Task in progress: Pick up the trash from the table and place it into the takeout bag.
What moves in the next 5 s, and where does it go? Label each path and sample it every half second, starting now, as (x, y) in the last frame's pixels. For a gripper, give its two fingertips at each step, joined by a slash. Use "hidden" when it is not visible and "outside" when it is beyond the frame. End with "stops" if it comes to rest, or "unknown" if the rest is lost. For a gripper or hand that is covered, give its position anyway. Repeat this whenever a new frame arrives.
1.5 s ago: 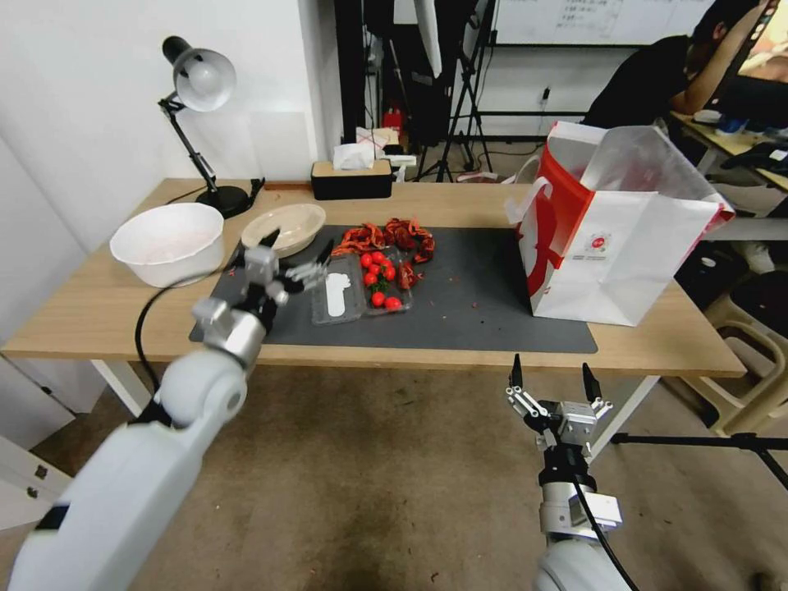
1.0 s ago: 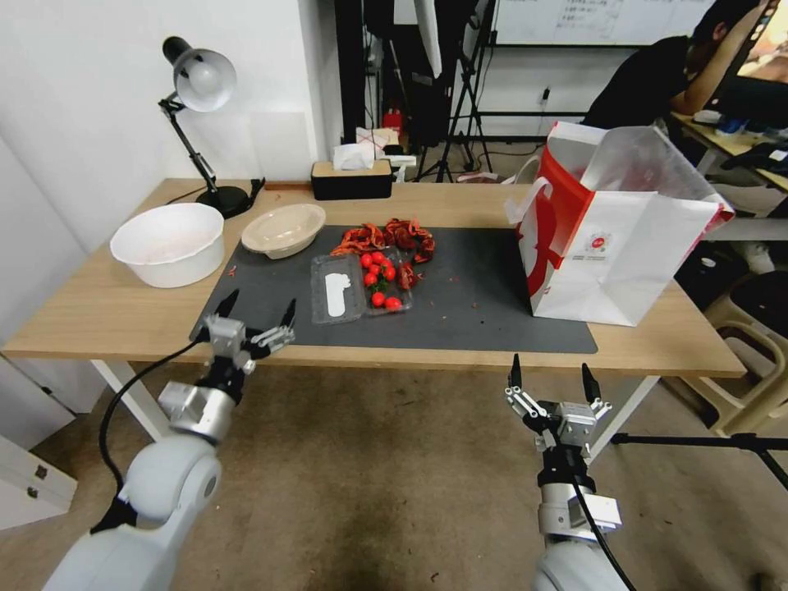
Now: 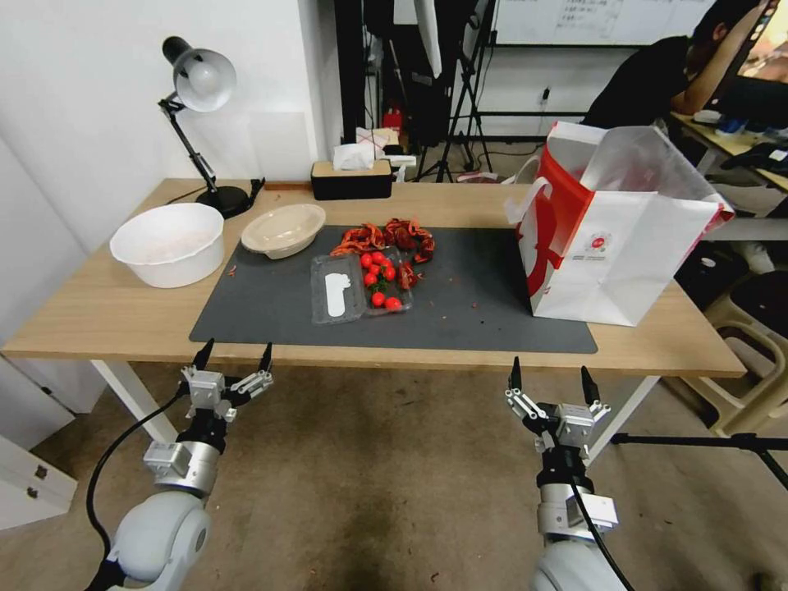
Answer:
beige takeout bowl: (283, 230) (283, 230) (283, 230) (283, 230) (283, 230) (282, 230) (284, 218) (287, 212) (352, 169) (459, 117) (563, 82)
robot's left gripper: (215, 341)/(270, 345) (229, 308)/(283, 318) (241, 283)/(289, 302) (230, 237)/(271, 269) (244, 230)/(273, 265) (252, 232)/(267, 252) (258, 245)/(259, 246) (260, 235)/(260, 235) (324, 194)/(324, 194) (421, 152)/(422, 152) (524, 121)/(524, 121)

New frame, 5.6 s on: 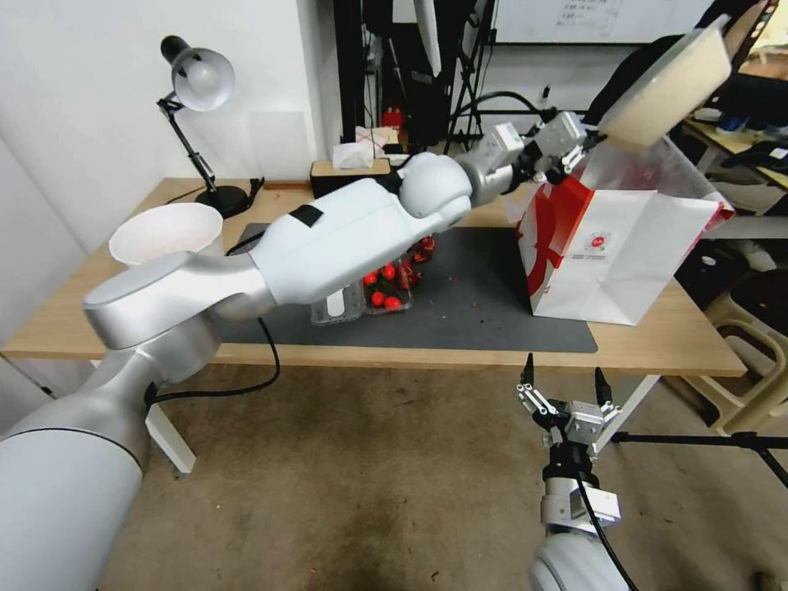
beige takeout bowl: (666, 89) (630, 165) hidden hidden hidden hidden hidden hidden hidden hidden hidden
robot's left gripper: (608, 138)/(608, 139) (594, 141)/(602, 154) (545, 108)/(576, 146) (443, 108)/(490, 144) (344, 159)/(391, 187) (320, 186)/(368, 212) (262, 223)/(314, 244) (236, 279)/(291, 294) (221, 341)/(277, 350) stops
robot's right gripper: (599, 367)/(533, 353) (601, 367)/(535, 353) (601, 368)/(535, 353) (600, 367)/(534, 352) (598, 366)/(531, 353) (597, 369)/(530, 355) (590, 372)/(523, 360) (586, 375)/(519, 363) (577, 371)/(513, 363) (570, 368)/(508, 362) (568, 367)/(506, 361)

